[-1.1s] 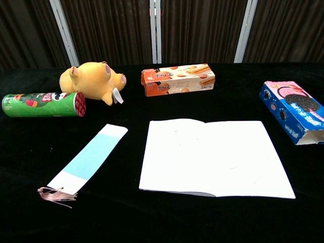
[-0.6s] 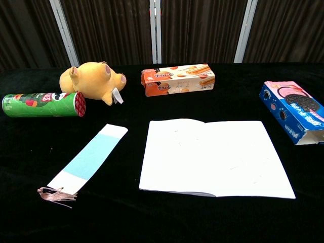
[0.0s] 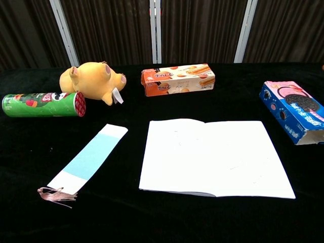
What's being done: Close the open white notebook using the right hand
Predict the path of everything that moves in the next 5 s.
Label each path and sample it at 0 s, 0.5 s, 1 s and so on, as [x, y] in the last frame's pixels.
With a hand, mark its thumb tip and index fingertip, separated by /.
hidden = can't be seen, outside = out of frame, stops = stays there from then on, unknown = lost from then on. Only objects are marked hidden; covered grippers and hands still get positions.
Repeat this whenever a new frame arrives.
white notebook: [213, 158] [213, 158] [213, 158] [213, 158] [213, 158] [213, 158] [213, 158] [219, 149] [225, 140] [237, 126] [254, 116]
blue and pink Oreo box: [296, 111] [296, 111] [296, 111] [296, 111] [296, 111] [296, 111] [296, 111] [296, 111] [296, 111] [300, 110] [304, 109]
right robot hand: outside [260, 179]/[225, 118] [216, 193]/[193, 132] [186, 195]/[171, 135] [171, 195]/[161, 137] [161, 194]/[156, 138] [163, 194]/[158, 141] [171, 179]/[167, 129] [180, 166]/[173, 125] [201, 139]/[196, 104] [234, 112]/[239, 77]

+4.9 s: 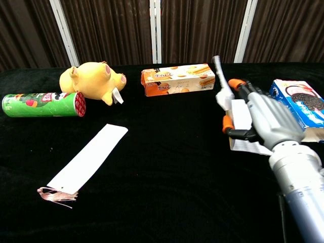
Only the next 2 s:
white notebook: [251, 116] [266, 114] [272, 120] [275, 128] [275, 133]
right robot hand: [226, 116]/[229, 82] [267, 98]/[278, 56] [294, 116]/[315, 64] [301, 133]/[315, 83] [299, 142]/[312, 90]

